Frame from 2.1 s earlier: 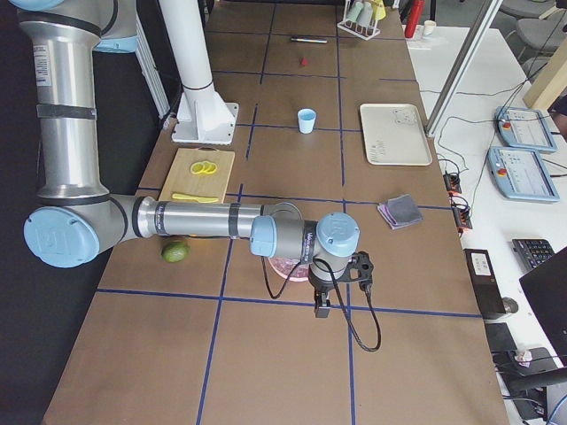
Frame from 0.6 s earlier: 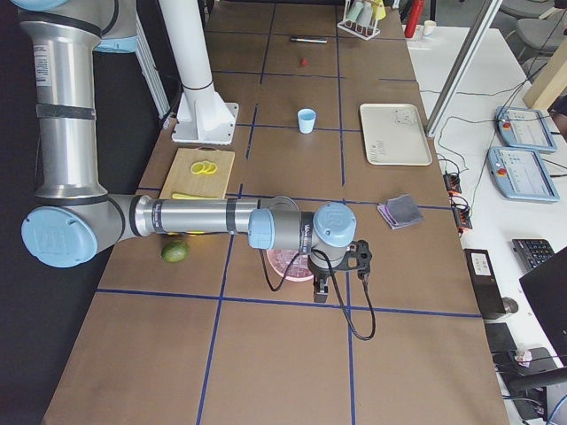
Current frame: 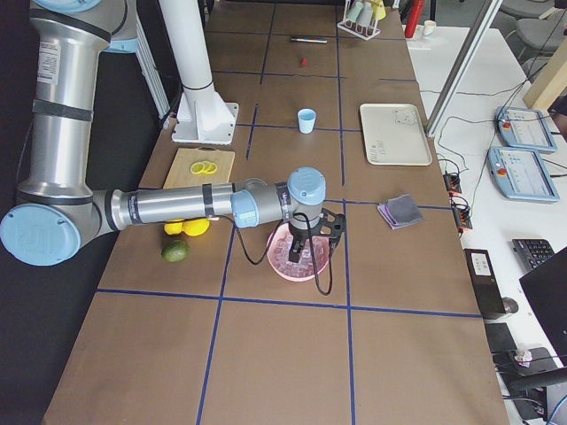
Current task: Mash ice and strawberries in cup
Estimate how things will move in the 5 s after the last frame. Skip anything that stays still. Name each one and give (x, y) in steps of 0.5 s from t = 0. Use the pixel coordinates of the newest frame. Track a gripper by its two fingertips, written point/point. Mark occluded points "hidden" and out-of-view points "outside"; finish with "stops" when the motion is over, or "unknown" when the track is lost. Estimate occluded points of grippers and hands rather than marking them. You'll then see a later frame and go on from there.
clear ice cube: (285, 255) (285, 255) (285, 255) (285, 255) (285, 253) (285, 249) (292, 227) (309, 180) (311, 153) (307, 133) (302, 113)
robot's right gripper: (304, 232)/(296, 257) (295, 233)/(285, 255) (291, 238)/(281, 259) (296, 237)/(286, 257) (295, 239)/(288, 253) (294, 241)/(289, 252) (294, 230)/(292, 236) (316, 177)/(314, 182) (316, 121)/(313, 126) (312, 103)/(309, 107) (309, 104)/(306, 108)

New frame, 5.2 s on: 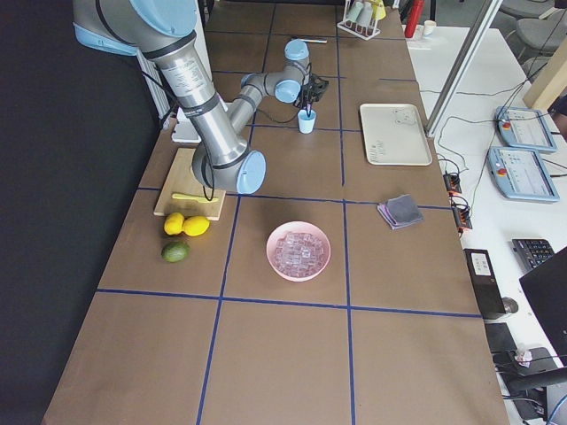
clear ice cube: (296, 263) (296, 263) (296, 263) (296, 263) (296, 263) (296, 263) (296, 263) (296, 263) (296, 251) (297, 231) (304, 173)
robot's right gripper: (308, 106)/(305, 109) (309, 105)/(302, 115) (318, 115)/(309, 128) (313, 161)/(309, 176) (300, 212)/(301, 229) (294, 238)/(298, 261) (294, 247)/(297, 269) (292, 249)/(295, 267) (293, 254)/(294, 259) (293, 226)/(294, 231) (306, 170)/(305, 175)

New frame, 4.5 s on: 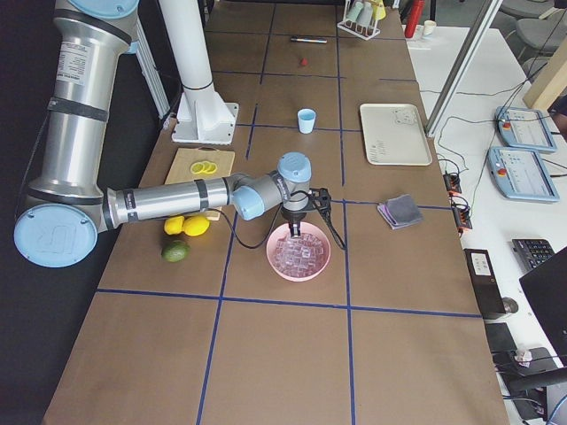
clear ice cube: (296, 236) (304, 177) (308, 135) (305, 124) (303, 113) hidden hidden hidden hidden hidden hidden
robot's right gripper: (293, 229)/(294, 235) (305, 175)/(304, 180) (305, 120)/(303, 125) (302, 107)/(300, 111) (303, 108)/(301, 113) (308, 102)/(301, 117) (319, 130)/(311, 149) (315, 185)/(311, 207) (307, 225)/(305, 249) (305, 235)/(303, 258) (306, 238)/(304, 261)

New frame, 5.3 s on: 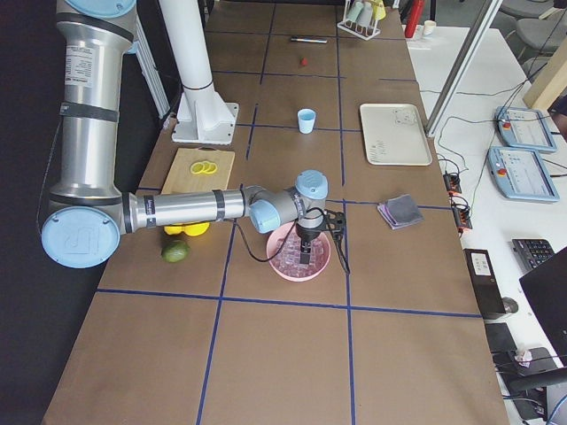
clear ice cube: (305, 260) (305, 254) (306, 247) (308, 216) (312, 160) (308, 120) (303, 106) (302, 108) hidden hidden hidden
robot's left gripper: outside outside outside outside outside outside outside outside outside outside/(302, 1) (306, 10)/(304, 15)
robot's right gripper: (307, 240)/(305, 262) (307, 243)/(305, 261) (304, 246)/(304, 251) (310, 214)/(310, 220) (318, 154)/(316, 159) (310, 111)/(308, 116) (307, 103)/(305, 107) (307, 105)/(304, 109) (309, 101)/(301, 115) (318, 102)/(308, 119) (327, 114)/(320, 132)

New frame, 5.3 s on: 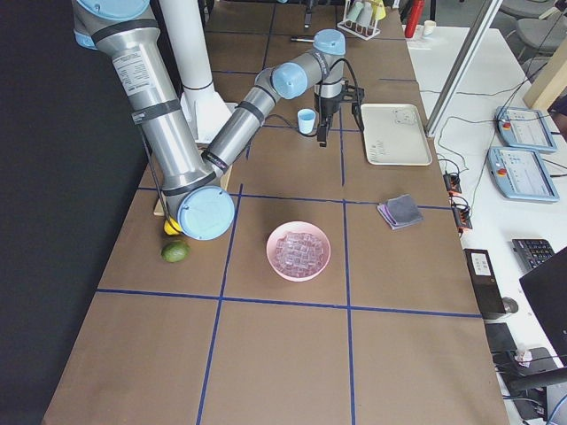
red strawberry: hidden hidden (304, 62) (304, 62) (304, 62) (307, 63) (312, 64) (315, 65) hidden hidden hidden
robot's left gripper: (304, 26)/(303, 32) (305, 48)/(304, 55) (304, 55)/(304, 63) (302, 57)/(302, 65) (301, 58)/(300, 66) (300, 60)/(300, 67) (303, 65)/(303, 67) (312, 77)/(313, 78) (306, 103)/(308, 104) stops
robot's right gripper: (328, 127)/(323, 145) (328, 141)/(325, 161) (327, 146)/(324, 167) stops

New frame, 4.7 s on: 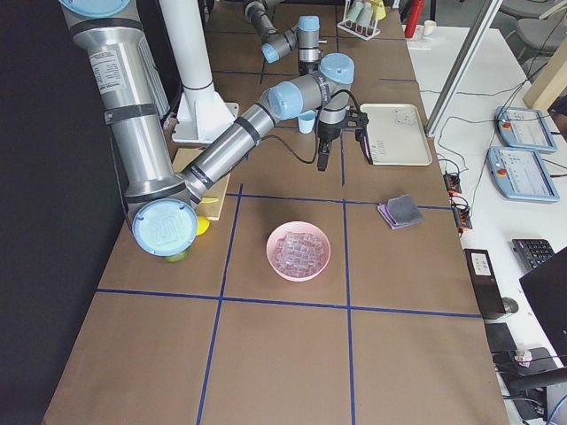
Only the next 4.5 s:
robot's left gripper: (307, 106)/(309, 109) (315, 96)/(318, 99) (327, 63)/(329, 66) (326, 36)/(325, 41) (317, 33)/(316, 39) (313, 35)/(313, 41) (311, 36)/(312, 43) (311, 38)/(311, 44) stops
robot's right gripper: (324, 148)/(321, 170) (329, 154)/(327, 175) (340, 176)/(341, 200) stops

